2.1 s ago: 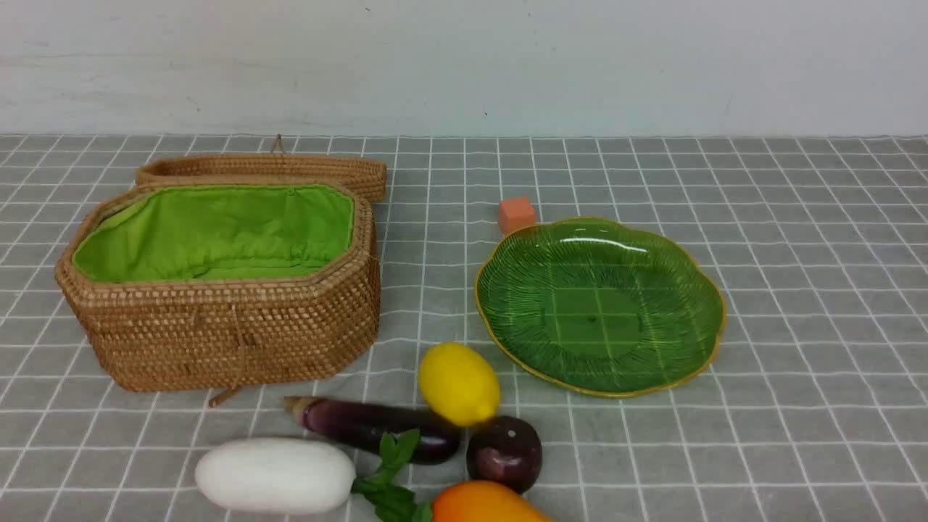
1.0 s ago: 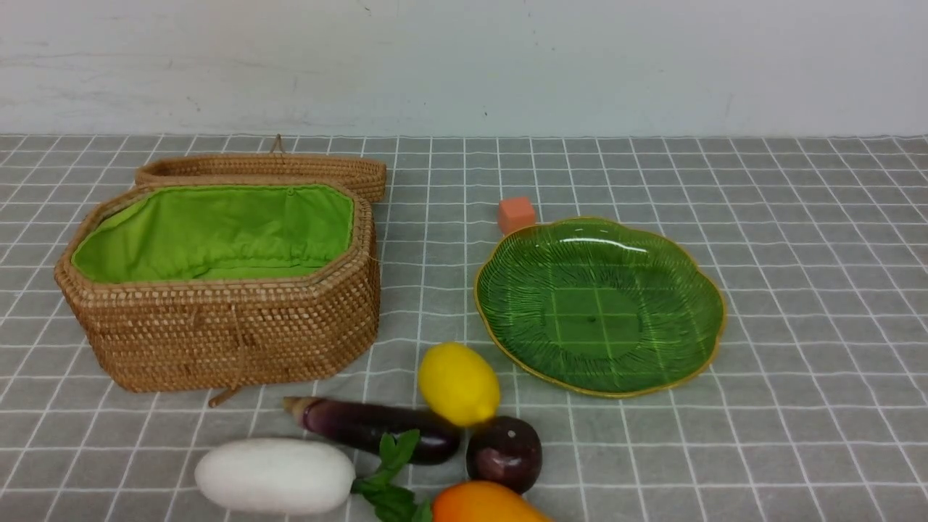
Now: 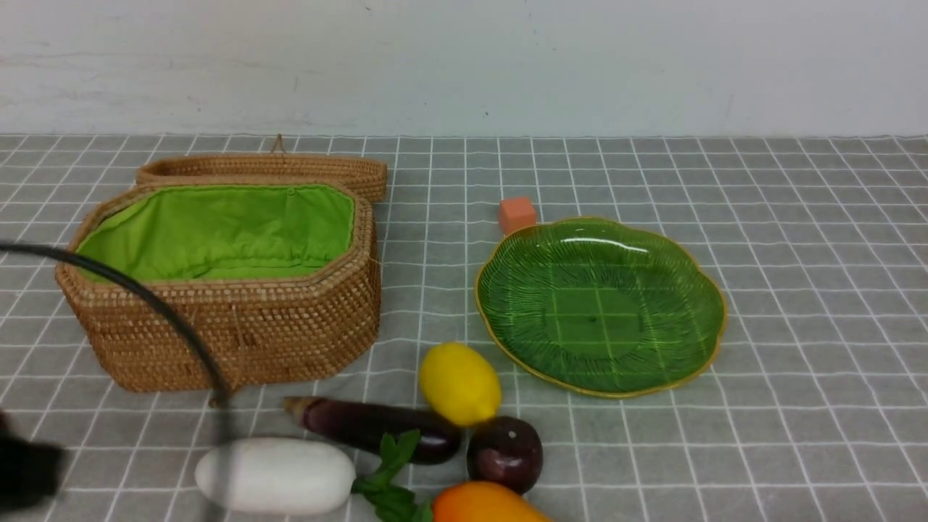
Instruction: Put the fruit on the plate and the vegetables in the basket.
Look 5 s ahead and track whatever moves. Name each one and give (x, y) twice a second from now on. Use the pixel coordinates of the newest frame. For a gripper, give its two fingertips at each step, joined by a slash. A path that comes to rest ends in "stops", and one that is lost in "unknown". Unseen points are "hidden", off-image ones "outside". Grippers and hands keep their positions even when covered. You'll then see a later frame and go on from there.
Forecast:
orange carrot with green leaves: hidden hidden hidden (175, 352) (184, 215) (205, 248) (252, 271) (261, 276) stops
white radish with green leaves: (290, 477) (290, 477) (290, 477) (290, 477) (290, 477) (289, 476) (281, 473) (262, 456) (224, 271) hidden hidden
robot's left gripper: outside/(20, 475) outside outside (129, 266)/(164, 301) (185, 187)/(214, 223) (176, 276)/(232, 339) (274, 411)/(281, 482) (260, 464)/outside (178, 191)/(217, 245) (205, 210)/(244, 259) (293, 288)/(299, 359)

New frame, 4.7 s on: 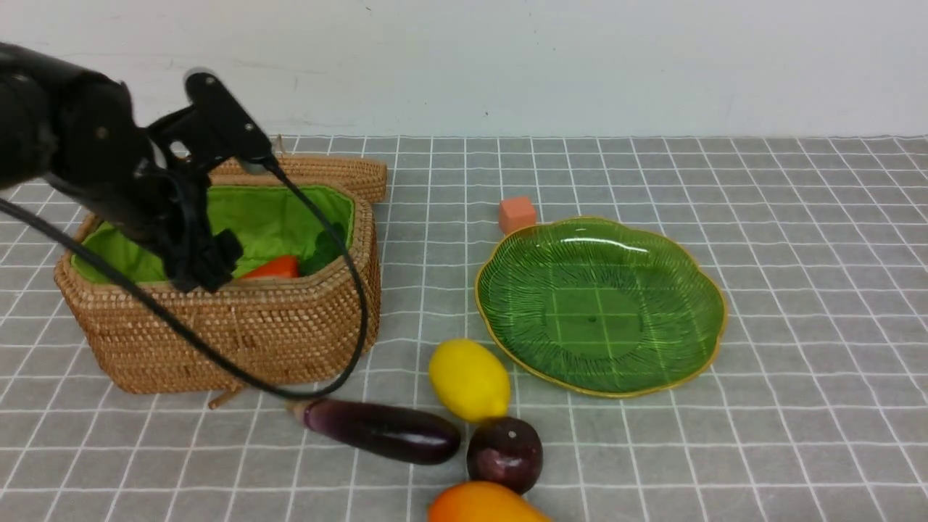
purple eggplant: (377, 429) (372, 436) (358, 442) (246, 372) (192, 236) (217, 197) (250, 247) (256, 263) stops
robot's left gripper: (182, 213)/(228, 273) (376, 378)/(368, 444) (390, 430)/(386, 478) (279, 392)/(282, 445) (156, 137)/(187, 190) (241, 191)/(267, 230) (227, 182)/(276, 245) (135, 222)/(168, 238) outside outside outside

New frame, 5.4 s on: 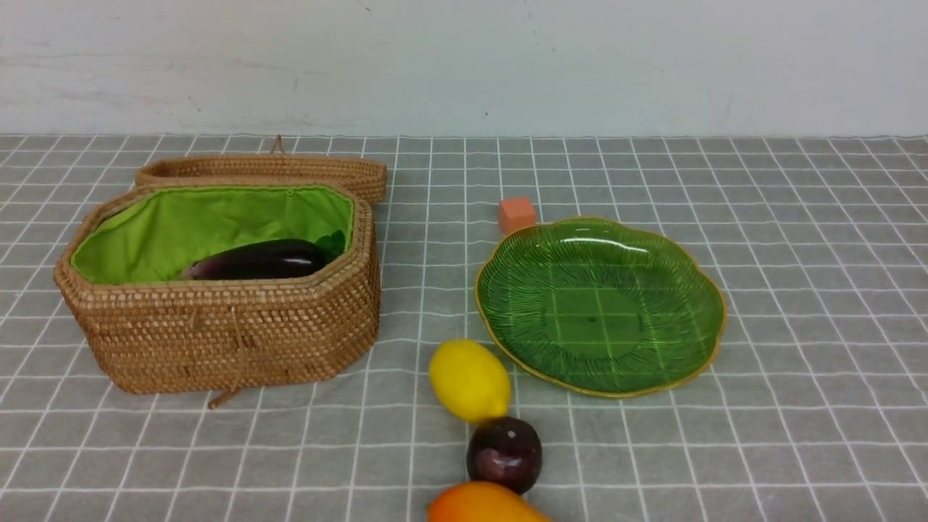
yellow lemon: (470, 381) (470, 381) (470, 381) (470, 381) (470, 381) (470, 381) (464, 391) (450, 406) (455, 402) (449, 398) (542, 298)
robot's right gripper: outside outside outside outside (715, 330)/(746, 320) (436, 362)/(488, 325) (438, 386)/(486, 352) (474, 317)/(474, 316) (511, 334)/(541, 323) (419, 427)/(468, 399) (478, 259)/(531, 248)

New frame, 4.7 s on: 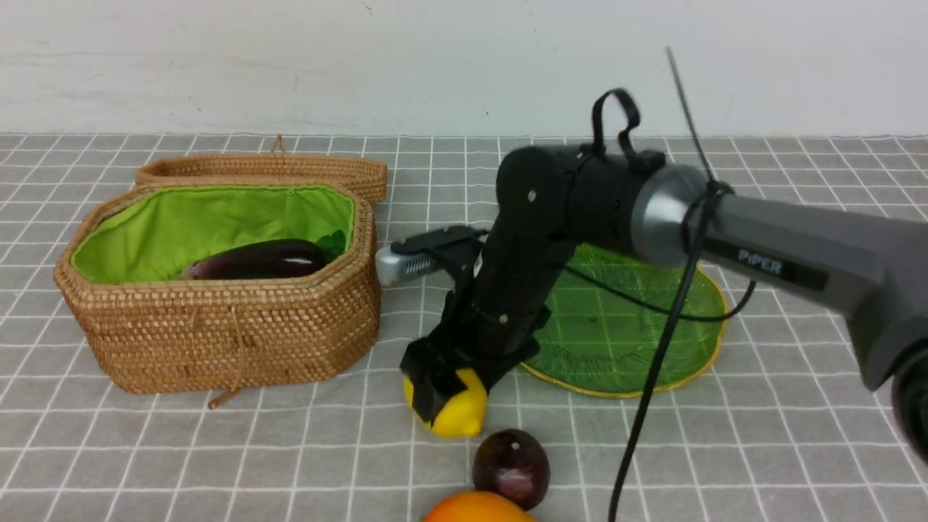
yellow lemon: (445, 396) (606, 232) (608, 256) (610, 281) (612, 300) (612, 300) (612, 300) hidden hidden hidden (626, 287)
dark purple plum: (510, 468) (510, 468) (510, 468) (510, 468) (511, 469) (515, 473) (568, 329) (605, 304) hidden hidden hidden
orange mango: (484, 521) (484, 521) (484, 521) (484, 521) (484, 521) (484, 521) (492, 519) (492, 518) (492, 518) (492, 518) (499, 489)
robot's right gripper: (424, 412)/(473, 386) (571, 232)/(627, 226) (577, 271)/(645, 269) (497, 378)/(572, 364) (473, 454)/(546, 447) (476, 473)/(543, 466) (528, 333)/(591, 336) (574, 297)/(634, 305) (556, 307)/(622, 296) outside/(510, 464) outside/(510, 501)

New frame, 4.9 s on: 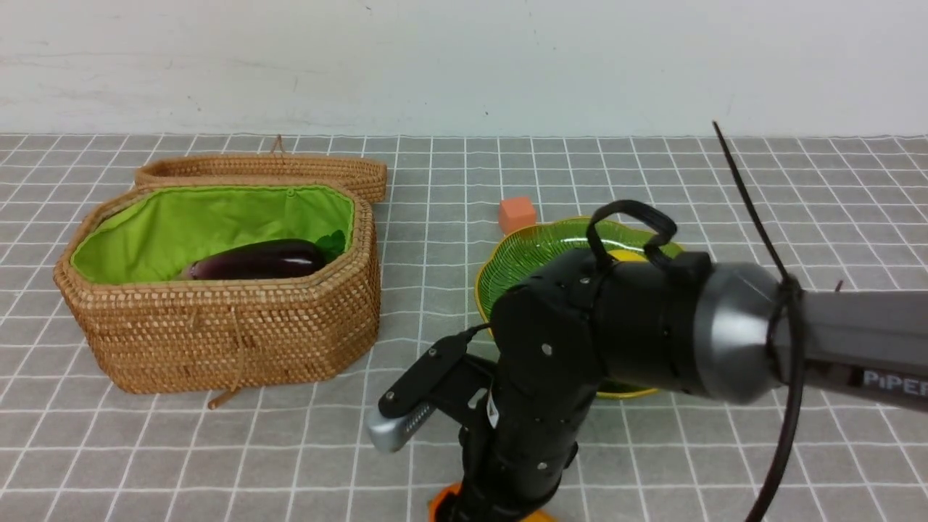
yellow lemon: (626, 287) (626, 287) (626, 287) (592, 270) (557, 254) (563, 262) (570, 270) stops
orange mango: (492, 518) (529, 373) (670, 260) (643, 270) (616, 280) (629, 286) (642, 291) stops
robot's right gripper: outside/(510, 502) (490, 388)/(541, 346) (638, 231)/(700, 243) (681, 220)/(750, 231) (916, 277)/(916, 277) outside outside outside stops

